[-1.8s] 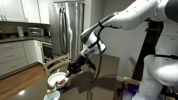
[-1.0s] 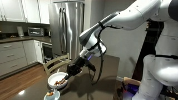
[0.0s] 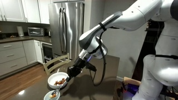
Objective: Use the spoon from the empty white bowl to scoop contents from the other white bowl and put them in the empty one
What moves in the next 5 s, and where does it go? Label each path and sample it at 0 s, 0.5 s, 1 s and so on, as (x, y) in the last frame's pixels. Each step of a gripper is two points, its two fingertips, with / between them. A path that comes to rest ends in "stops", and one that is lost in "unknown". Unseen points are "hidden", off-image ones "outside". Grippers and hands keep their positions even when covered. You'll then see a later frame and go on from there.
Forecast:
metal spoon: (58, 90) (58, 91) (58, 93) (58, 94) (57, 94) (56, 94) (56, 92) (57, 91) (57, 90) (56, 89) (55, 89)
gripper: (67, 81)/(67, 81) (67, 83)/(67, 83) (67, 84)/(66, 84) (65, 86)/(65, 86) (65, 86)/(64, 86) (64, 83)/(64, 84) (65, 81)/(64, 81) (65, 81)/(65, 81) (65, 80)/(65, 80) (64, 79)/(63, 80) (63, 80)/(63, 80)

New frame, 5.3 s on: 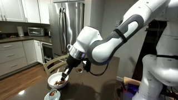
metal spoon: (55, 89) (54, 88) (54, 87) (54, 85) (54, 82) (55, 78) (56, 75) (58, 76) (60, 77) (61, 79) (62, 79)
gripper: (63, 79)/(63, 80) (63, 79)/(62, 79) (62, 78)/(62, 78) (62, 77)/(61, 77) (62, 73)/(62, 74) (63, 70)/(62, 70) (64, 68)/(64, 68) (66, 68)/(66, 68) (68, 70)/(67, 70) (69, 72)/(68, 72) (68, 73)/(68, 73)

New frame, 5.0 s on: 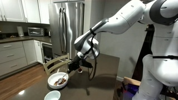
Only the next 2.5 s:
gripper: (68, 73)/(68, 73) (69, 74)/(68, 74) (70, 75)/(69, 74) (73, 75)/(69, 73) (75, 74)/(67, 72) (72, 72)/(65, 72)

